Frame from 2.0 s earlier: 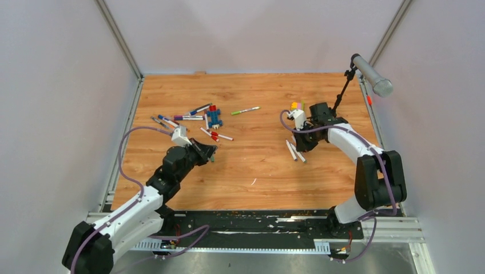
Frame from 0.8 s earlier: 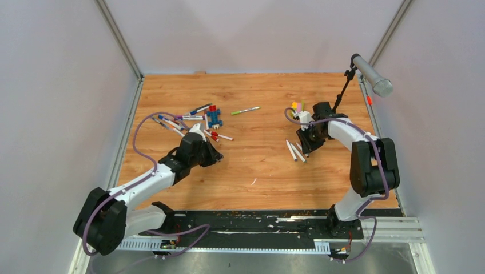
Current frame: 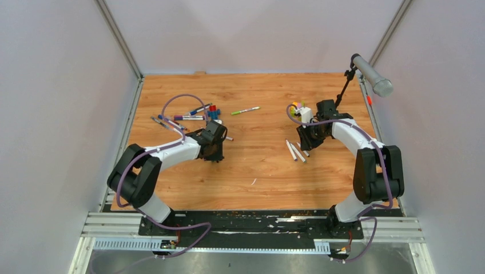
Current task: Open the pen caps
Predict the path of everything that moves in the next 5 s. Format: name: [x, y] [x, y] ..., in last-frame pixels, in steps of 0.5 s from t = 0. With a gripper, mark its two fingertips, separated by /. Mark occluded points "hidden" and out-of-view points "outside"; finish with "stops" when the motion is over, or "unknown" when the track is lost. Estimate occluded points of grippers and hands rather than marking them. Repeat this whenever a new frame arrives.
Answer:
robot's left gripper: [217, 158]/[220, 158] [214, 159]/[220, 159] [214, 156]/[222, 156] [214, 156]/[223, 156] [209, 142]/[216, 140] [210, 132]/[217, 129] [211, 136]/[218, 133] [212, 137]/[218, 134] stops

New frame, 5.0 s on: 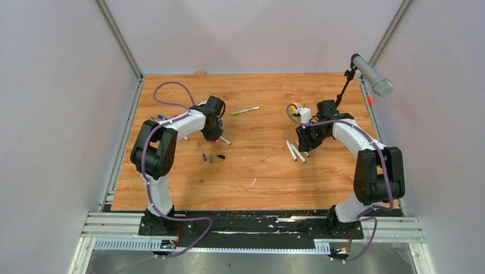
white pen body with red tip: hidden hidden hidden [235, 135] [262, 139] [270, 141] [273, 144] [274, 142] [274, 141] [268, 132] [262, 126]
red pen cap: hidden [211, 144] hidden [234, 148] [260, 152] [267, 155] [270, 158] [272, 156] [272, 154] [267, 145] [261, 140]
robot's left gripper: [212, 139]/[216, 138] [210, 141]/[210, 141] [202, 140]/[202, 140] [236, 147]/[236, 147] [261, 152]/[261, 152] [267, 154]/[267, 154] [271, 158]/[271, 158] [273, 156]/[274, 156] [273, 158]/[275, 159] [273, 155]/[273, 155] [263, 146]/[263, 146]
robot's right gripper: [299, 150]/[303, 148] [299, 150]/[303, 148] [296, 151]/[299, 148] [285, 158]/[287, 148] [279, 156]/[279, 147] [276, 155]/[277, 148] [269, 151]/[272, 147] [270, 147]/[270, 147] [269, 146]/[270, 146] [267, 139]/[268, 139] [259, 129]/[259, 128]

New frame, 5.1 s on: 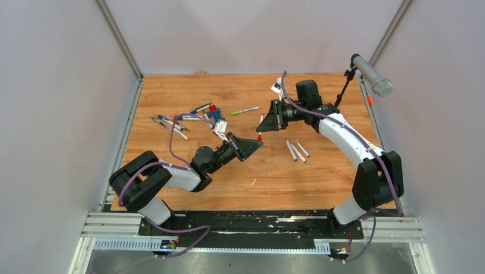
white pen body with red tip: [261, 125] [258, 123] [258, 123] [257, 125] [272, 95] [281, 86] [284, 98] hidden hidden hidden [309, 147]
red pen cap: [259, 139] [255, 136] [255, 135] [254, 139] [258, 178] [257, 190] [249, 174] [236, 162] [234, 160] stops
robot's left gripper: [263, 145]/[263, 145] [259, 143]/[259, 143] [259, 143]/[259, 143] [257, 147]/[257, 147] [259, 149]/[259, 149] [259, 205]/[259, 205] [249, 177]/[249, 177] [236, 163]/[236, 163] [233, 164]/[233, 164] [232, 165]/[232, 165] [230, 167]/[230, 167]
robot's right gripper: [258, 128]/[259, 128] [255, 124]/[256, 124] [255, 123]/[256, 123] [255, 127]/[256, 127] [256, 127]/[257, 127] [275, 73]/[277, 73] [282, 108]/[283, 107] [303, 140]/[304, 139] [308, 149]/[310, 147] [309, 152]/[311, 150] [307, 147]/[310, 145]

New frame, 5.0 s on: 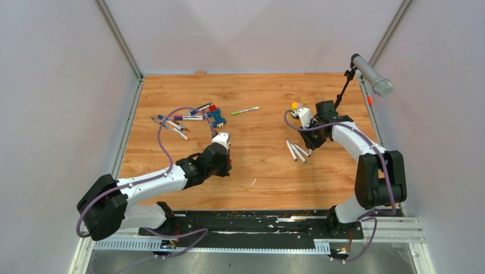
robot's left gripper: [230, 167]/[230, 167] [230, 165]/[230, 165] [230, 164]/[230, 164] [230, 164]/[230, 164] [229, 164]/[229, 164] [229, 159]/[230, 159] [227, 160]/[234, 161] [216, 138]/[231, 136] [217, 134]/[228, 128] [219, 143]/[226, 140] [222, 141]/[222, 141]
robot's right gripper: [307, 147]/[310, 145] [310, 147]/[315, 144] [310, 148]/[312, 147] [306, 149]/[307, 149] [305, 149]/[308, 148] [299, 140]/[303, 137] [296, 143]/[300, 139] stops

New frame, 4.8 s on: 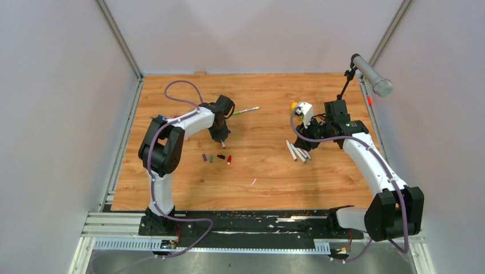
white pen body with brown tip: [221, 139] [219, 142] [229, 142] [249, 140] [265, 142] [268, 143] [270, 147] [270, 152] stops
reddish-brown pen cap: hidden hidden [228, 129] [247, 126] [263, 129] [267, 131] [268, 135] [267, 141] stops
robot's left gripper: [222, 141]/[223, 141] [219, 144]/[219, 144] [230, 143]/[230, 143] [250, 140]/[250, 140] [267, 144]/[267, 144] [272, 147]/[272, 147] [268, 143]/[274, 149] [259, 130]/[267, 138] [272, 137]/[273, 139] [274, 139]/[274, 139] [276, 140]/[276, 140]
robot's right gripper: [295, 145]/[298, 140] [294, 145]/[297, 141] [289, 153]/[291, 147] [278, 164]/[278, 151] [272, 162]/[271, 150] [269, 155]/[269, 151] [269, 155]/[269, 155] [269, 161]/[269, 160] [269, 160]/[268, 160] [268, 162]/[268, 154] [268, 154]/[268, 154]

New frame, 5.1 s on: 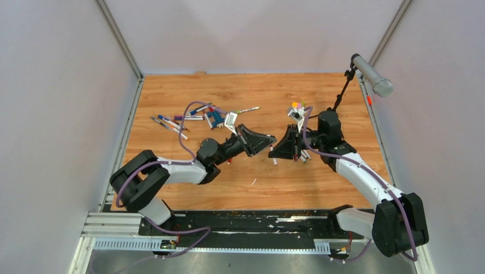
white pen body with brown tip: [273, 153] [269, 161] [282, 146] [296, 148] [309, 150] stops
reddish-brown pen cap: [271, 140] hidden hidden hidden hidden hidden hidden hidden hidden hidden [236, 159]
robot's left gripper: [275, 137]/[275, 137] [232, 73]/[232, 73] [226, 114]/[226, 114] [231, 145]/[231, 145] [237, 154]/[237, 154] [241, 160]/[241, 160] [244, 161]/[244, 161] [240, 161]/[240, 161] [237, 159]/[240, 160] [234, 158]/[240, 159] [217, 136]/[233, 138]
robot's right gripper: [268, 155]/[268, 154] [264, 161]/[264, 161] [282, 149]/[283, 148] [308, 146]/[309, 146] [312, 150]/[313, 149] [311, 152]/[313, 151] [309, 152]/[312, 150] [307, 149]/[310, 147] stops

